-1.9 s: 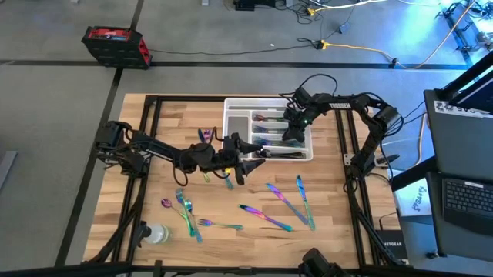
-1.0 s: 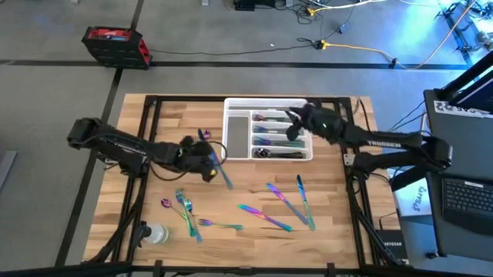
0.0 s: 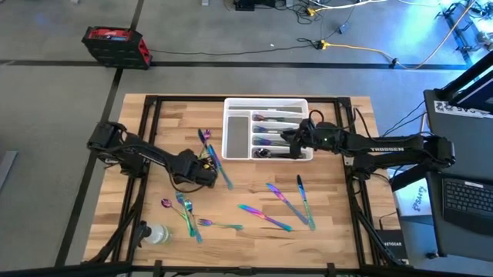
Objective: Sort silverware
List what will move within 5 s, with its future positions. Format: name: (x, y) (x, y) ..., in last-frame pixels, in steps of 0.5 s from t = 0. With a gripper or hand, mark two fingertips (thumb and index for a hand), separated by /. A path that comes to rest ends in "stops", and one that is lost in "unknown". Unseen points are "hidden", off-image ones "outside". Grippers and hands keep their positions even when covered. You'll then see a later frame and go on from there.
small iridescent spoon: (203, 169) (203, 169) (202, 169) (218, 159) (238, 139) (249, 125) (254, 123) stops
robot's left gripper: (197, 168)/(206, 165) (197, 168)/(199, 167) (188, 169)/(188, 169) (215, 156)/(215, 156) (240, 133)/(240, 133) (249, 122)/(249, 122) stops
robot's right gripper: (281, 135)/(282, 133) (280, 139)/(282, 137) (278, 143)/(278, 141) (274, 140)/(275, 137) (264, 146)/(265, 144) (253, 134)/(254, 133) (250, 131)/(252, 130) (251, 130)/(252, 129) (245, 134)/(246, 133) stops

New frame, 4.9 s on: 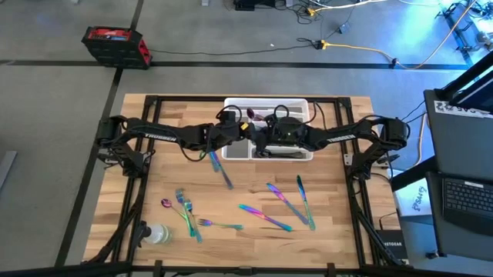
small iridescent spoon: (255, 125) (254, 126) (254, 126) (253, 126) (256, 122) (267, 112) (274, 110) stops
robot's right gripper: (244, 135)/(246, 134) (245, 137)/(246, 136) (246, 138)/(246, 137) (246, 138)/(246, 138) (246, 137)/(246, 137) (262, 121)/(262, 121) (282, 117)/(282, 117) (279, 117)/(279, 117) stops

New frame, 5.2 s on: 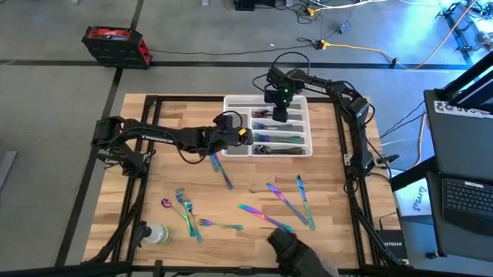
human hand: (312, 268)/(315, 255) (291, 272)/(295, 262) (286, 269)/(285, 258) (288, 272)/(290, 262) (290, 275)/(294, 266) (288, 275)/(293, 266) (287, 274)/(292, 264) (288, 274)/(293, 264) (289, 274)/(293, 265) outside outside
robot's right gripper: (275, 116)/(276, 112) (265, 119)/(265, 118) (263, 112)/(263, 112) (260, 108)/(260, 108) (266, 112)/(266, 112) (265, 113)/(265, 113) (264, 111)/(264, 111) (264, 112)/(264, 112) (266, 111)/(266, 111) (266, 117)/(266, 117) (263, 110)/(263, 110)

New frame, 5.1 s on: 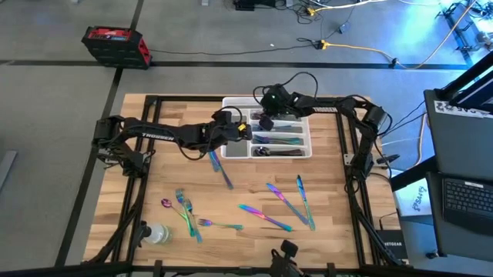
robot's right gripper: (263, 110)/(263, 110) (267, 115)/(267, 115) (267, 110)/(267, 110) (269, 113)/(269, 113) (268, 112)/(268, 112) (253, 115)/(253, 115) (266, 113)/(266, 113) (257, 113)/(257, 113) stops

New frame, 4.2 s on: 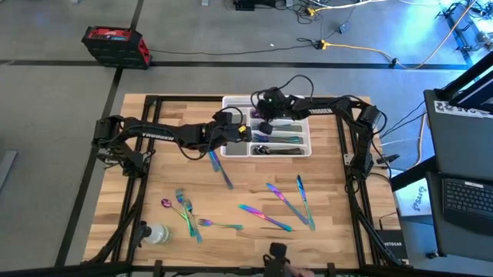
small iridescent spoon: (204, 143) (204, 143) (204, 143) (204, 143) (204, 143) (204, 143) (204, 143) hidden hidden hidden (221, 131)
human hand: (283, 275)/(286, 265) (283, 273)/(283, 262) (282, 271)/(281, 259) (282, 269)/(279, 256) (284, 273)/(283, 263) outside outside outside outside outside outside
robot's left gripper: (241, 123)/(244, 124) (240, 123)/(244, 124) (239, 123)/(243, 124) (239, 123)/(243, 124) (218, 120)/(222, 122) (204, 137)/(208, 138) (200, 139)/(207, 140) (202, 143)/(208, 144) (204, 142)/(206, 143) (201, 144)/(201, 144) (210, 131)/(210, 131)
robot's right gripper: (258, 114)/(258, 114) (255, 111)/(255, 111) (258, 111)/(258, 111) (257, 114)/(257, 114) (258, 99)/(258, 99) (285, 101)/(285, 101) (302, 119)/(302, 119) (302, 121)/(302, 121) (302, 121)/(302, 121) (302, 121)/(302, 121) (292, 121)/(292, 120)

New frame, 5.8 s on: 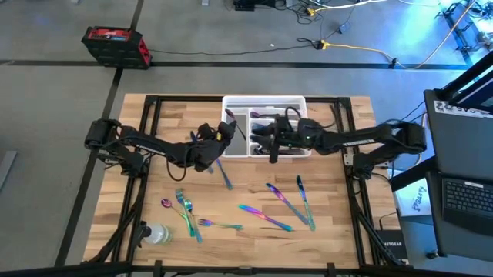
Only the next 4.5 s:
small iridescent spoon: (236, 124) (251, 141) (273, 163) (316, 200) (316, 200) (316, 200) (309, 190) (298, 173) (289, 161) (280, 153)
robot's left gripper: (235, 121)/(235, 121) (237, 121)/(237, 121) (240, 120)/(240, 120) (251, 131)/(251, 131) (253, 153)/(253, 153) (253, 153)/(253, 153) (252, 154)/(252, 154) (248, 141)/(248, 141) (255, 146)/(255, 147) (268, 153)/(267, 164)
robot's right gripper: (251, 136)/(252, 131) (238, 133)/(240, 128) (240, 133)/(242, 129) (253, 152)/(255, 147) (305, 190)/(306, 184) (313, 203)/(314, 199) (315, 203)/(316, 199) (300, 186)/(300, 186) (293, 150)/(293, 150) (279, 150)/(279, 150)

